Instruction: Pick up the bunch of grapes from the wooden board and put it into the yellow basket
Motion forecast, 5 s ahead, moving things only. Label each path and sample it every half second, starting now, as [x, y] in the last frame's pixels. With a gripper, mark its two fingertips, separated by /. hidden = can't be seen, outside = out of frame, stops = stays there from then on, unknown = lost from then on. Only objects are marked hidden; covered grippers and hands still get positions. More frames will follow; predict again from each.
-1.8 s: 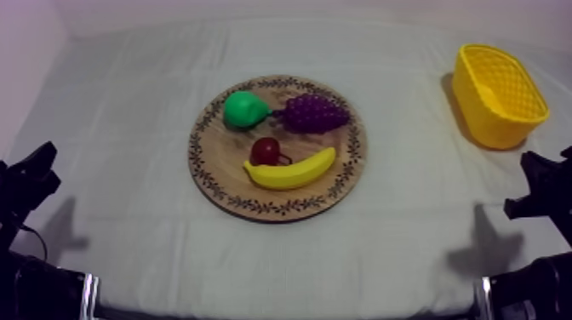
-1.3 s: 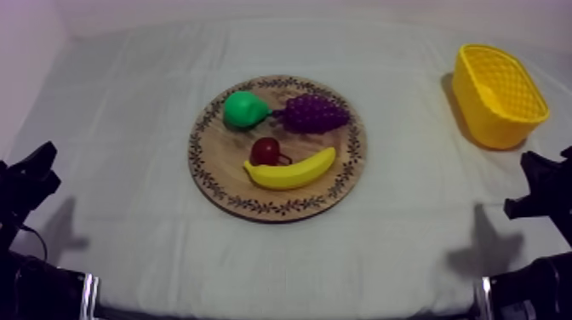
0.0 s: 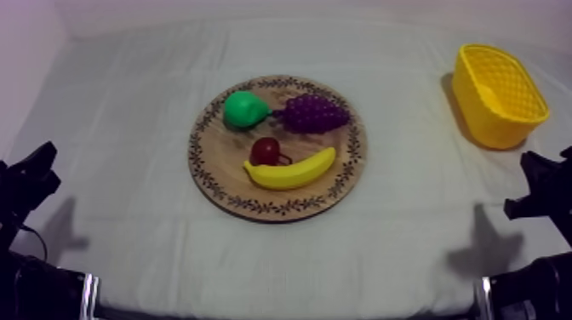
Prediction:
robot's right gripper: [530, 164]/[531, 164] [530, 164]/[532, 164] [530, 164]/[530, 164] [541, 130]/[542, 130] [533, 67]/[534, 67] [498, 19]/[498, 19] outside outside [353, 23]/[353, 23] [340, 48]/[340, 47] [334, 70]/[335, 64]

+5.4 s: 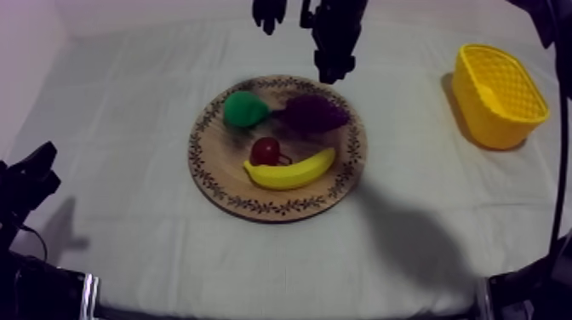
purple bunch of grapes: [313, 114] [313, 114] [313, 114] [311, 114] [333, 77] [361, 31] [416, 7] [477, 9] [509, 42] [511, 71] [504, 88]
robot's right gripper: [326, 78]/[337, 44] [324, 95]/[335, 55] [319, 116]/[328, 78] [317, 131]/[324, 98] [321, 108]/[328, 81] [350, 52]/[365, 26] [403, 16]/outside [463, 6]/outside [502, 37]/[533, 37] [503, 82]/[533, 81] [492, 81]/[529, 78]

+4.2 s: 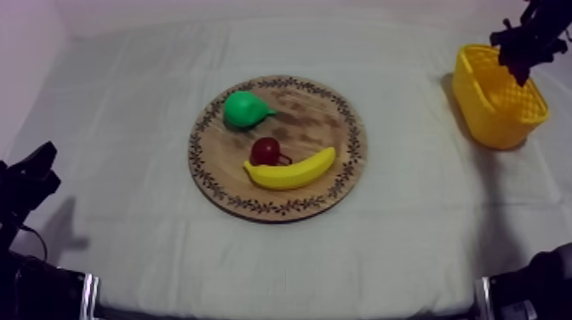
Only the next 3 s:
purple bunch of grapes: [516, 61] [508, 78] [501, 95] [496, 105] stops
robot's right gripper: [504, 60]/[535, 59] [501, 84]/[532, 83] [494, 74]/[531, 71] [514, 57]/[550, 55] [529, 77]/[564, 76] [532, 111]/[565, 109] [530, 150]/[550, 146]

